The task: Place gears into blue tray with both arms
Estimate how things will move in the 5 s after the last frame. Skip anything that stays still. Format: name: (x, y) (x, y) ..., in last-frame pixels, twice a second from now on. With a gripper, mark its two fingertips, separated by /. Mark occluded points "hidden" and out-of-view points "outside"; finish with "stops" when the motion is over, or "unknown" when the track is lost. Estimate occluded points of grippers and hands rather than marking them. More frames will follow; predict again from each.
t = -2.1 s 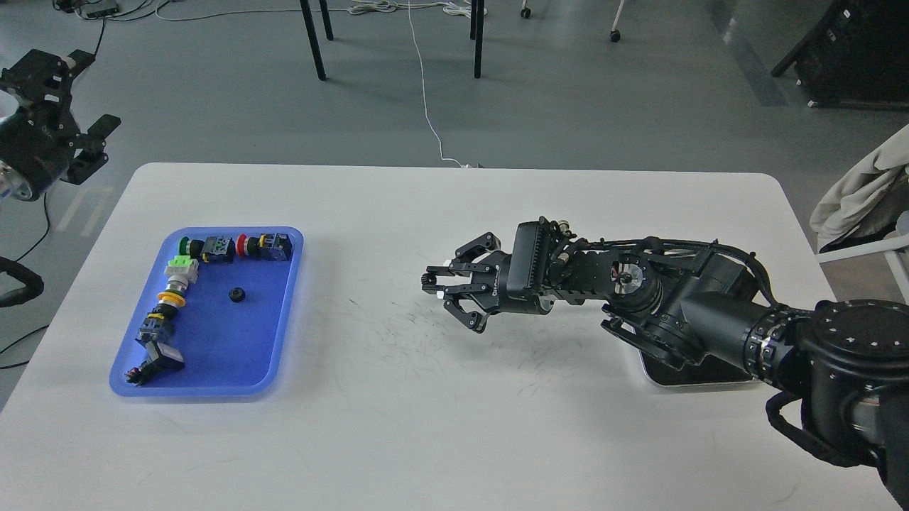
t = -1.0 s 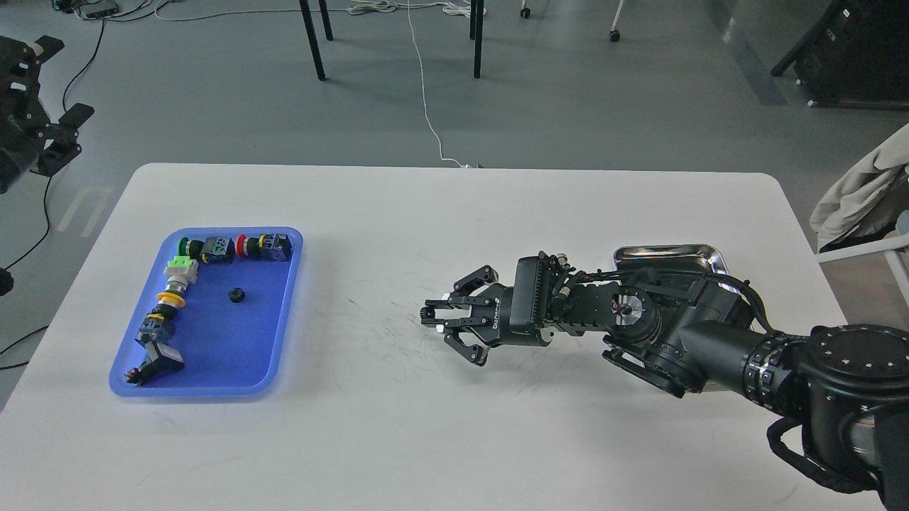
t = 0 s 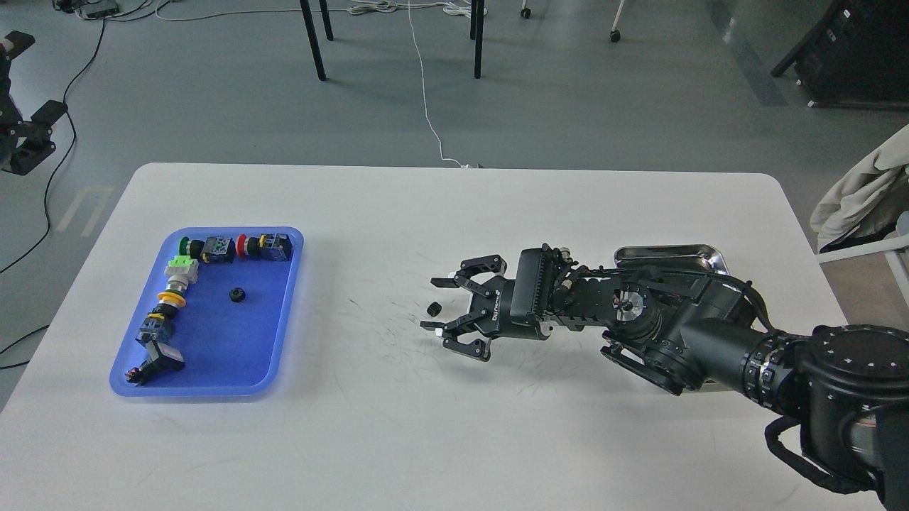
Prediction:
robot's left gripper: (18, 40)/(53, 103) (19, 54)/(52, 115) (31, 72)/(60, 132) (130, 90)/(146, 147) (274, 168)/(251, 189) (322, 203)/(293, 207) (383, 256)/(352, 242) (423, 305)/(392, 274) (442, 301)/(414, 273) (455, 314)/(430, 285) (462, 319)/(441, 290)
robot's right gripper: (426, 333)/(437, 285) (409, 261)/(436, 222) (450, 209)/(483, 179) (573, 104)/(609, 112) (640, 86)/(656, 122) (675, 82)/(675, 129) (707, 98)/(701, 150) (725, 113)/(703, 170) stops

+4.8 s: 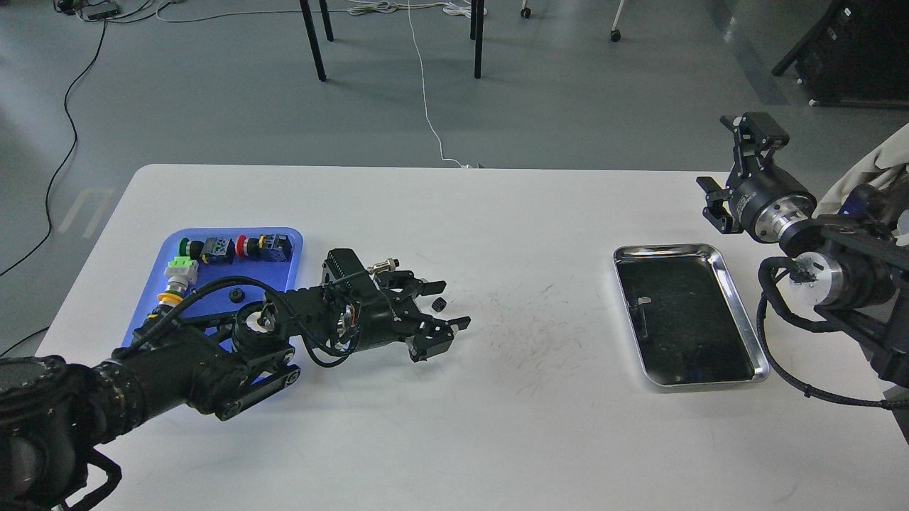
small black gear: (439, 304) (439, 304) (440, 305) (440, 306) (420, 288) (334, 262) (222, 289) (233, 308) (231, 315) (228, 321) (226, 326)
robot's left gripper: (466, 322)/(443, 291) (457, 325)/(442, 300) (449, 320)/(441, 306) (444, 313)/(443, 310) (426, 297)/(425, 294) (346, 250)/(345, 248) (224, 289)/(221, 287) (236, 307)/(233, 307) (255, 316)/(250, 316) (235, 317)/(228, 317) (232, 319)/(216, 321)
robot's right gripper: (726, 117)/(703, 173) (726, 117)/(704, 172) (728, 117)/(706, 173) (724, 118)/(702, 174) (723, 120)/(701, 175) (715, 123)/(694, 178) (711, 133)/(692, 187) (710, 138)/(692, 192) stops

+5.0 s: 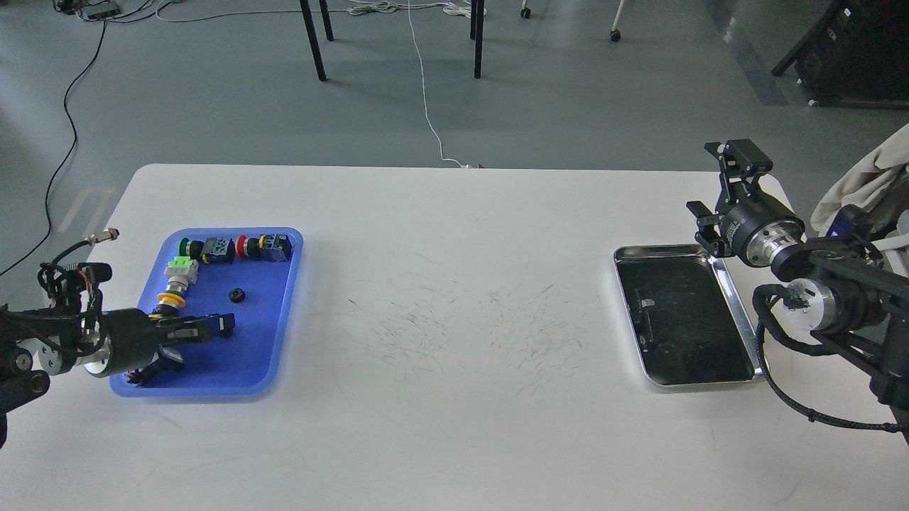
robot's left gripper: (232, 319)/(216, 320) (224, 298)/(203, 300) (201, 204)/(173, 219) (146, 125)/(136, 168) (135, 119)/(143, 170) (106, 101)/(140, 157) (96, 126)/(135, 181) (91, 118)/(133, 174) (102, 97)/(152, 152) (132, 106)/(178, 160) (143, 107)/(186, 161)
robot's right gripper: (710, 144)/(692, 198) (710, 143)/(692, 197) (702, 136)/(690, 190) (706, 143)/(707, 194) (692, 165)/(707, 205) (723, 124)/(732, 170) (770, 83)/(752, 141) (751, 82)/(720, 140) (715, 86)/(683, 142) (694, 83)/(656, 138) (694, 77)/(657, 132)

